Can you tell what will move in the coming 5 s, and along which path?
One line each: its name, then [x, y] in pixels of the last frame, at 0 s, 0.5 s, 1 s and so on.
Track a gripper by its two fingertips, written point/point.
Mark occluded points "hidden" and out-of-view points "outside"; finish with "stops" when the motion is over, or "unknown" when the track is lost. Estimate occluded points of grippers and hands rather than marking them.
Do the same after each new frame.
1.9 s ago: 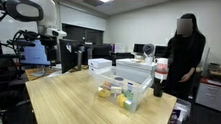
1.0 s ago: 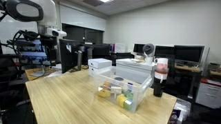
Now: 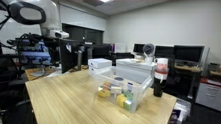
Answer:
gripper: [57, 67]/[54, 62] [67, 67]/[63, 63] [76, 66]/[70, 63] [83, 65]/[77, 62] [89, 65]/[83, 62] [92, 66]/[86, 63] [93, 67]/[89, 65] [91, 66]/[90, 66] [91, 66]/[90, 66] [93, 66]/[89, 64] [92, 65]/[91, 65]

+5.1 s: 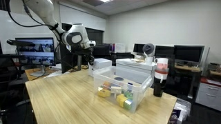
small white drawer: [99, 64] [97, 65] [95, 65] [90, 67] [85, 79] stops
gripper: [92, 65]/[91, 65] [89, 66]/[88, 65] [82, 68]/[81, 67] [77, 69]/[76, 68] [79, 63]/[74, 61] [80, 61]/[74, 58] [77, 66]/[69, 63] [75, 74]/[66, 71] [77, 75]/[65, 75] [77, 76]/[65, 78] [77, 76]/[65, 78]

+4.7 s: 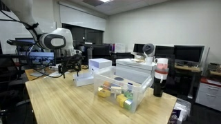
small white drawer: [85, 79] [85, 79] [85, 79] [86, 79] [86, 78] [86, 78] [86, 78] [86, 78] [86, 78] [86, 77] [86, 74]
gripper: [77, 76]/[65, 78] [77, 77]/[65, 79] [77, 77]/[64, 79] [86, 84]/[75, 86] [87, 83]/[76, 85] [87, 81]/[76, 83] [84, 78]/[74, 80] [79, 81]/[75, 82] [76, 81]/[76, 81] [75, 80]/[74, 80] [74, 77]/[74, 77]

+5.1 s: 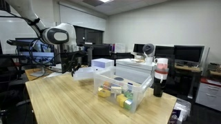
small white drawer: [86, 73] [88, 71] [87, 71] [86, 70] [87, 70] [87, 70] [88, 70] stops
gripper: [74, 76]/[73, 76] [77, 74]/[77, 74] [81, 73]/[81, 73] [80, 73]/[80, 73] [82, 72]/[82, 72] stops

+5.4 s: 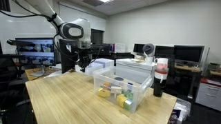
small white drawer: [89, 69] [92, 67] [96, 64] [98, 63] [99, 63] [99, 63] [99, 64] [97, 64] [95, 64] [91, 65] [86, 65]
small white drawer cabinet: [103, 70] [105, 69] [108, 68] [110, 68] [110, 68] [110, 68] [109, 68] [107, 69] [105, 70] [102, 71] [99, 72]
gripper: [84, 72]/[84, 72] [89, 69]/[88, 69] [92, 65]/[92, 66] [95, 64]/[95, 64] [96, 64]/[96, 64] [95, 63]/[95, 63] [94, 64]/[94, 64] [92, 65]/[92, 64] [89, 65]/[89, 64] [83, 64]/[83, 64] [74, 64]/[74, 63]

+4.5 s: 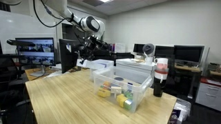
small white drawer: [91, 65] [85, 65] [81, 66] [79, 66] [78, 67] [78, 68] [78, 68] [78, 68] [77, 68] [75, 68] [73, 68]
small white drawer cabinet: [102, 71] [99, 72] [96, 74] [95, 74] [95, 74] [95, 74] [94, 74] [94, 74] [93, 75] [92, 75] [91, 75]
gripper: [83, 64]/[82, 64] [74, 64]/[73, 63] [68, 64]/[67, 63] [67, 64]/[66, 64] [66, 66]/[66, 66] [67, 67]/[67, 67] [69, 69]/[68, 69] [70, 70]/[69, 70] [68, 69]/[67, 69] [64, 67]/[63, 67] [59, 66]/[58, 65]

